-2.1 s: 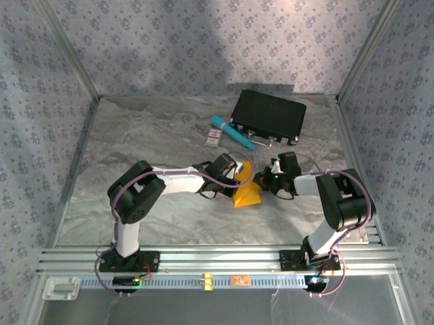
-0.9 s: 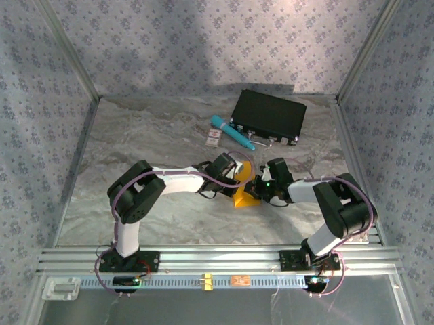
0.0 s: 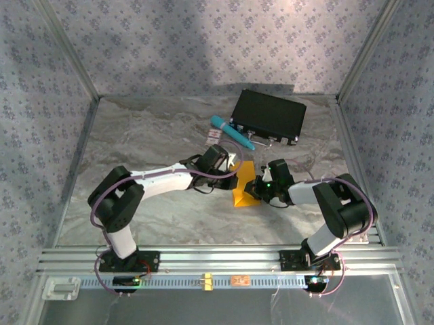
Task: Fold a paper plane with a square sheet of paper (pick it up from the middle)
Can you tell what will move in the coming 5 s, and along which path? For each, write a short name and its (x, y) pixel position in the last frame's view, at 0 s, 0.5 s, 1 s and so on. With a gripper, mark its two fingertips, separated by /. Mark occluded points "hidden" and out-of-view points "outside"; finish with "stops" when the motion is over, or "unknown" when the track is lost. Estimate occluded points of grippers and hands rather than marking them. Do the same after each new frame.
robot's left gripper: (236, 184)/(237, 184) (243, 197)/(243, 197) (243, 200)/(243, 200) (241, 202)/(241, 202) (238, 205)/(238, 205) (232, 207)/(232, 207) (243, 195)/(243, 195) (240, 199)/(240, 199) stops
robot's right gripper: (244, 190)/(244, 191) (245, 190)/(245, 190) (245, 190)/(245, 190) (245, 190)/(245, 190) (245, 190)/(245, 190) (245, 190)/(245, 190) (245, 190)/(245, 190) (246, 190)/(246, 190) (243, 194)/(243, 194) (255, 182)/(255, 183) (252, 178)/(252, 178)

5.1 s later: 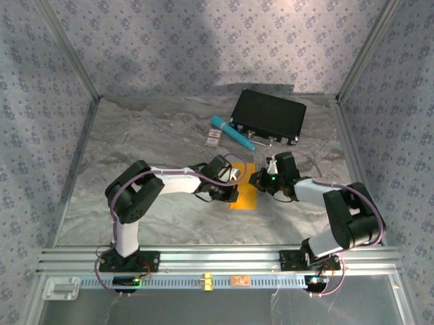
robot's left gripper: (236, 200)/(236, 200) (235, 200)/(235, 200) (242, 197)/(242, 197) (241, 201)/(241, 201) (241, 201)/(241, 201) (240, 201)/(240, 201) (237, 202)/(237, 202) (233, 205)/(233, 205) (230, 206)/(230, 206) (236, 196)/(237, 196) (235, 199)/(235, 199)
robot's right gripper: (248, 181)/(249, 181) (248, 187)/(248, 187) (248, 187)/(248, 187) (248, 187)/(248, 187) (244, 186)/(244, 187) (244, 191)/(244, 191) (244, 191)/(244, 191) (244, 191)/(244, 191) (245, 190)/(245, 190) (244, 190)/(245, 190) (241, 193)/(241, 193)

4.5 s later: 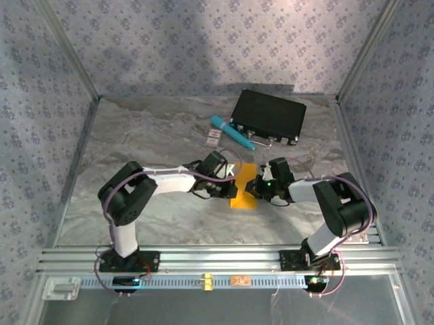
robot's left gripper: (236, 196)/(237, 196) (235, 199)/(235, 199) (235, 199)/(235, 199) (234, 199)/(234, 199) (238, 185)/(238, 185) (234, 191)/(234, 191) stops
robot's right gripper: (244, 190)/(245, 190) (242, 192)/(242, 192) (247, 190)/(248, 190) (257, 179)/(258, 179) (254, 193)/(256, 195) (250, 198)/(256, 202) (247, 202)/(254, 206) (244, 190)/(252, 196) (245, 186)/(251, 190) (247, 182)/(251, 186) (250, 183)/(251, 184)

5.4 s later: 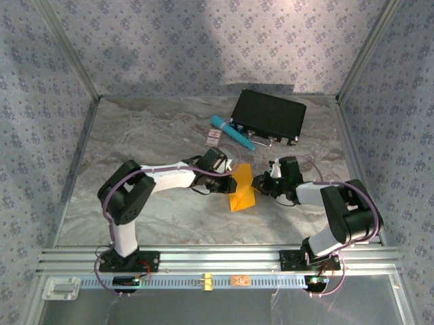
orange paper sheet: (241, 188) (247, 188) (255, 188) (268, 187) (265, 187) (255, 188) (245, 189) (236, 189) stops
robot's left gripper: (232, 190)/(235, 190) (222, 177)/(227, 177) (211, 174)/(220, 174) (204, 171)/(218, 171) (178, 171)/(196, 166) (159, 176)/(177, 168) (184, 181)/(198, 177) (203, 182)/(215, 179) (214, 186)/(222, 183) (221, 188)/(227, 186) (222, 188)/(228, 186)
robot's right gripper: (250, 184)/(251, 184) (253, 182)/(253, 182) (258, 182)/(258, 182) (266, 178)/(266, 178) (273, 176)/(273, 176) (223, 187)/(227, 185) (245, 182)/(248, 183) (244, 188)/(244, 188) stops

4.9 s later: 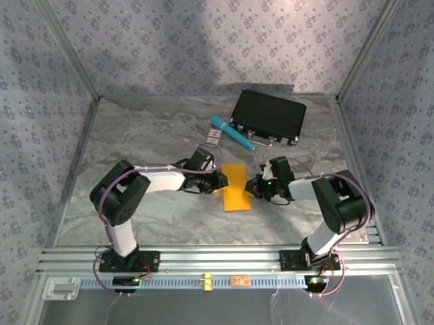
robot's left gripper: (222, 188)/(228, 185) (222, 189)/(227, 187) (224, 188)/(228, 186) (225, 188)/(226, 187) (222, 184)/(222, 184) (221, 184)/(221, 184) (221, 184)/(221, 184) (221, 184)/(221, 183) (221, 184)/(221, 183) (221, 184)/(221, 183) (211, 185)/(216, 181)
robot's right gripper: (244, 190)/(244, 190) (244, 190)/(244, 190) (244, 190)/(244, 190) (243, 189)/(245, 190) (243, 184)/(254, 185) (226, 212)/(236, 200) (223, 208)/(231, 195) (226, 203)/(230, 196) (227, 202)/(232, 196) (228, 200)/(230, 198) (228, 200)/(228, 200)

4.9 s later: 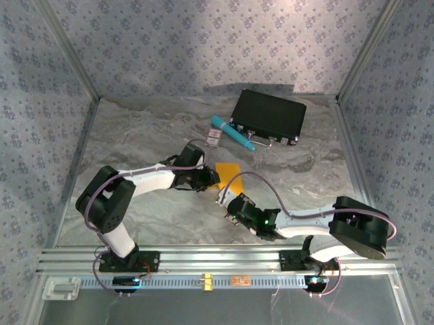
robot's left gripper: (216, 184)/(219, 182) (202, 179)/(209, 175) (216, 167)/(219, 165) (223, 176)/(224, 176) stops
robot's right gripper: (228, 200)/(228, 200) (225, 202)/(225, 201) (220, 204)/(220, 204) (221, 205)/(221, 205) (226, 198)/(226, 198) (230, 199)/(230, 199) stops

